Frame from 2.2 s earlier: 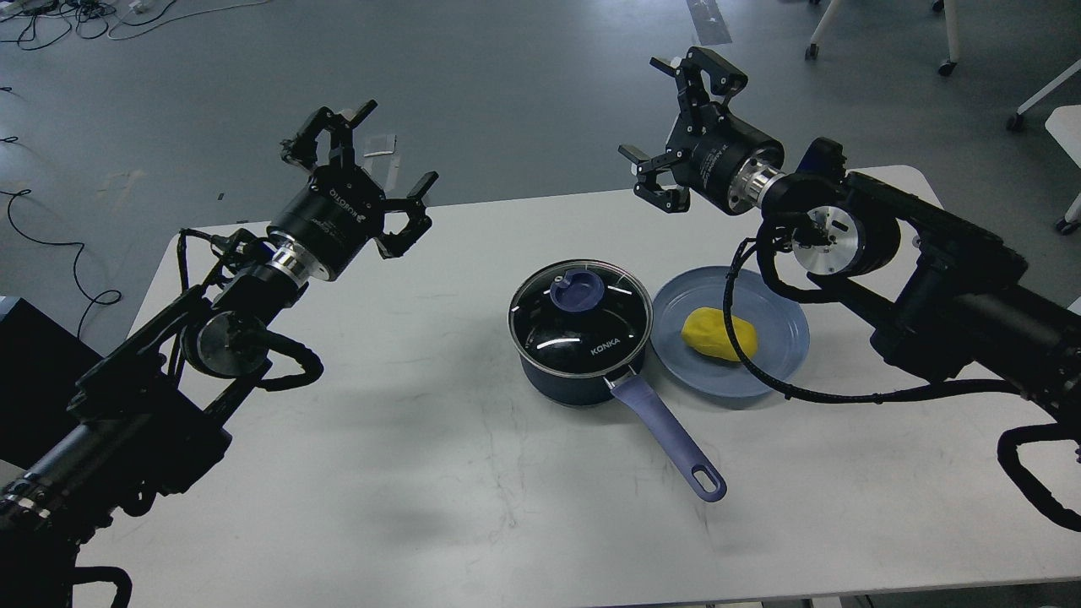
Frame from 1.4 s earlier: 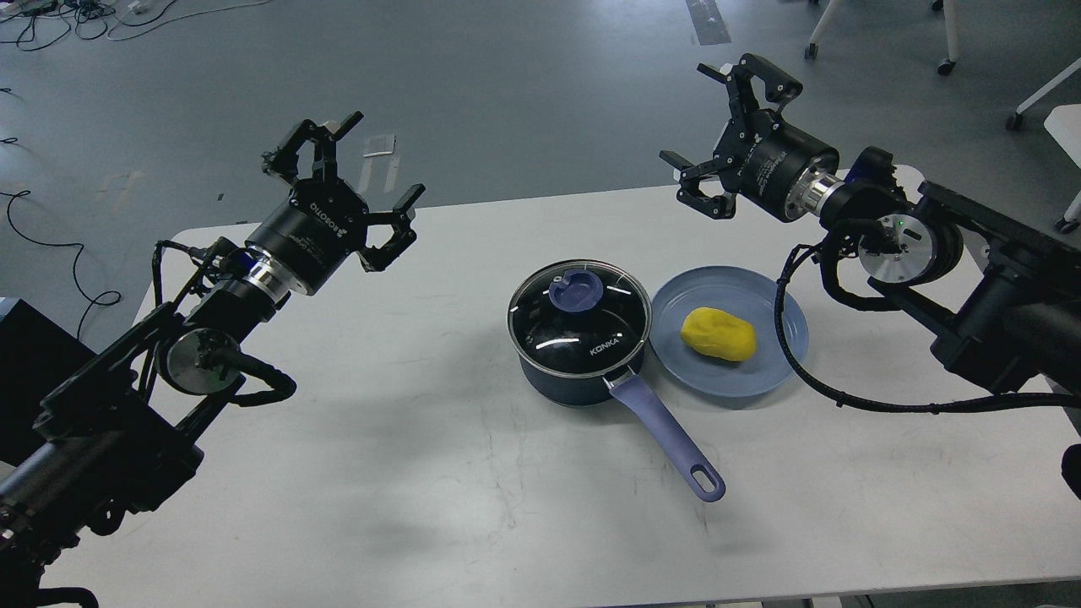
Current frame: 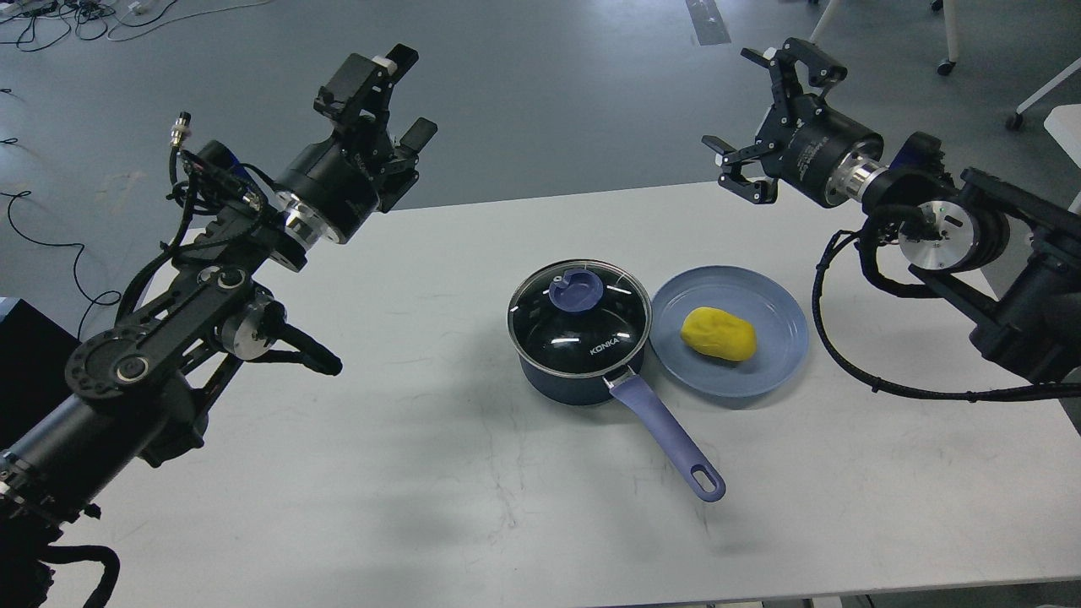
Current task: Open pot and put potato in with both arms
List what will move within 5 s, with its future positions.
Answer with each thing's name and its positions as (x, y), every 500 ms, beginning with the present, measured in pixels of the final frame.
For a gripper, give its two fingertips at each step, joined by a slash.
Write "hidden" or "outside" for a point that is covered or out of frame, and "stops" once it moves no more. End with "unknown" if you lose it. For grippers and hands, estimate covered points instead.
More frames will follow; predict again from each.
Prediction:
glass lid with blue knob: (579, 316) (579, 316) (579, 316) (579, 316) (579, 316) (579, 316) (579, 316) (579, 316) (583, 316) (586, 296) (541, 267)
robot's left gripper: (403, 53)/(430, 122) (588, 170)/(541, 156) (623, 290)/(577, 236) (632, 309)/(588, 256) (627, 324)/(584, 273) (622, 319)/(578, 271) (622, 318)/(577, 271) (618, 317)/(577, 275) (616, 317)/(596, 295) (618, 296)/(597, 276) (561, 224)/(540, 205)
robot's right gripper: (735, 53)/(696, 133) (832, 52)/(788, 129) (869, 57)/(824, 134) (874, 59)/(829, 136) (866, 63)/(821, 139) (873, 63)/(828, 139) (872, 66)/(828, 142) (876, 72)/(832, 146) (886, 79)/(842, 153) stops

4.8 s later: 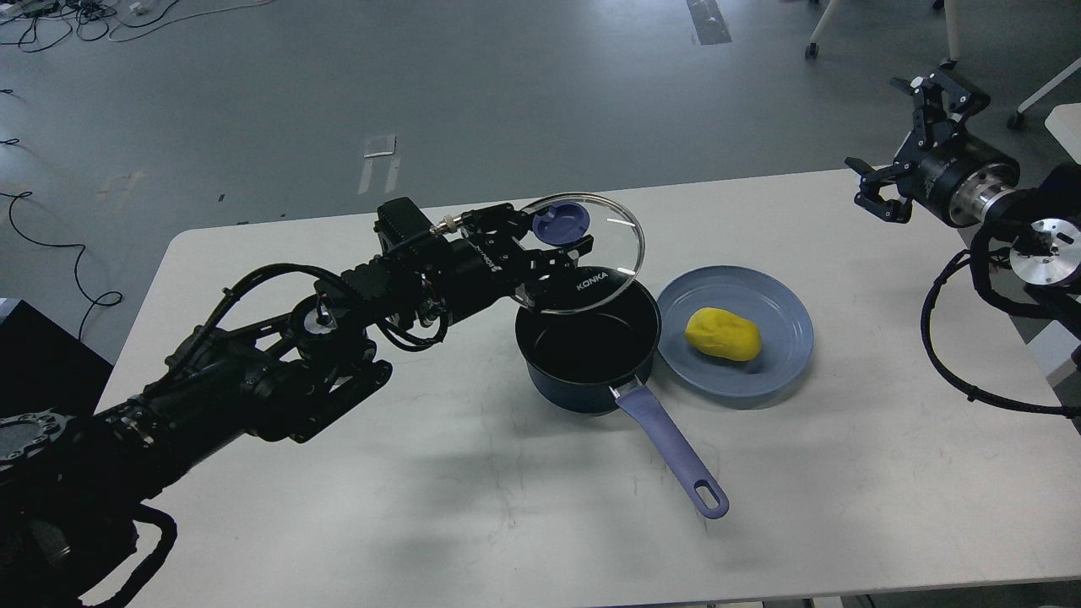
glass lid with blue knob: (574, 252) (467, 302) (427, 351) (423, 363) (419, 375) stops
yellow potato: (723, 334) (723, 334) (723, 334) (723, 334) (723, 334) (723, 334) (723, 334) (723, 334) (718, 333) (716, 302) (609, 262)
robot's left gripper: (596, 244)/(575, 224) (459, 258)/(437, 242) (446, 343)/(425, 329) (445, 377)/(401, 351) (448, 359)/(401, 338) (379, 192)/(351, 221) (309, 108)/(335, 175) (296, 114)/(331, 182) (298, 126)/(332, 192) stops
robot's right gripper: (891, 81)/(847, 154) (876, 92)/(835, 164) (871, 91)/(830, 163) (872, 92)/(830, 164) (861, 85)/(825, 159) (757, 114)/(787, 152) (765, 271)/(804, 232) (734, 316)/(764, 275) (702, 345)/(725, 307) (710, 323)/(720, 307) (594, 287)/(603, 264)

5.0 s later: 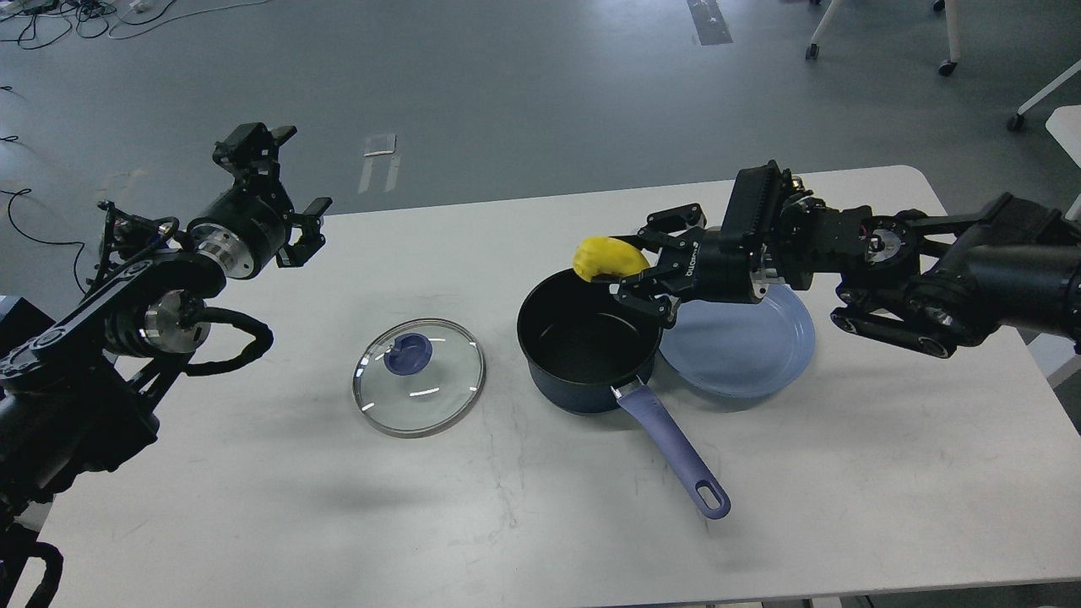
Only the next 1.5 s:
yellow potato: (610, 260) (601, 304) (570, 326) (595, 368)
robot's left gripper: (291, 127)/(326, 192) (294, 128)/(329, 193) (313, 121)/(351, 186) (326, 123)/(383, 182)
robot's right gripper: (598, 283)/(606, 261) (596, 313)/(629, 264) (571, 141)/(604, 178) (701, 30)/(655, 108)

